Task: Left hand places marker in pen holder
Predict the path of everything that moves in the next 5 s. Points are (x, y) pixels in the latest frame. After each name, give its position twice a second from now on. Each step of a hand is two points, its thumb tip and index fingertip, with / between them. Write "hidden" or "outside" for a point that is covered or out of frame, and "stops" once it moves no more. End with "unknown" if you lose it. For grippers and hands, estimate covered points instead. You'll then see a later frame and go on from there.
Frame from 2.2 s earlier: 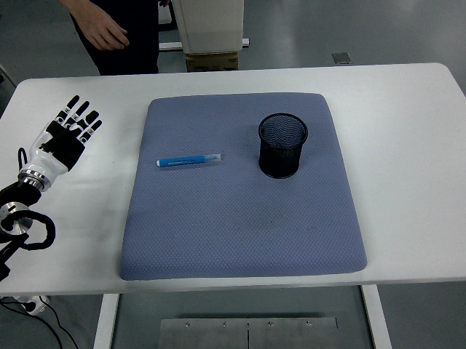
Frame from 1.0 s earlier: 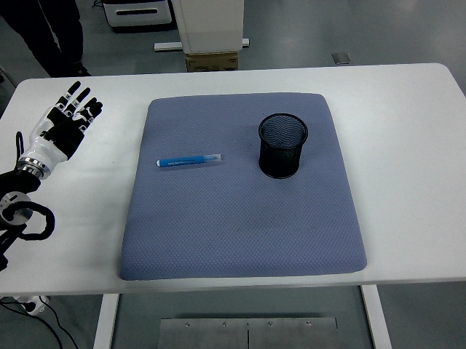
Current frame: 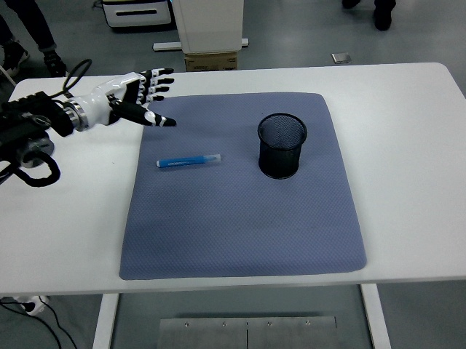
black and white robot hand: (175, 123)/(173, 71) (186, 167)/(208, 114) (186, 177)/(215, 126) (186, 184)/(219, 137) (187, 181)/(213, 154) (193, 172)/(211, 158) (195, 168)/(212, 158) (197, 166)/(214, 158) (197, 167)/(214, 158) stops

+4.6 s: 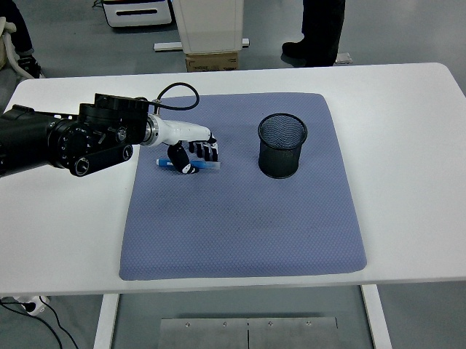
blue marker: (188, 164) (192, 161) (197, 155) (205, 140) (222, 113) (251, 104) (285, 109) (312, 120) (305, 127) (282, 143) (283, 146)
black and white robot hand: (198, 170)/(216, 161) (198, 168)/(213, 162) (200, 164)/(213, 160) (211, 148)/(223, 144) (227, 122)/(239, 119) (254, 113)/(268, 109) (286, 118)/(301, 112) (314, 128)/(329, 118) (322, 127)/(335, 109) (322, 116)/(331, 79) (275, 82)/(265, 24)
second bystander's hand: outside outside outside outside outside outside (310, 6)/(306, 11) (304, 4)/(300, 9) (299, 3)/(294, 7) (301, 4)/(297, 9) outside

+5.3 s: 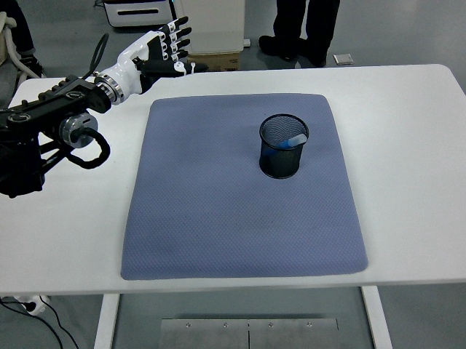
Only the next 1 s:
black and white robot hand: (208, 68)/(187, 19) (109, 70)/(75, 39) (92, 87)/(57, 64)

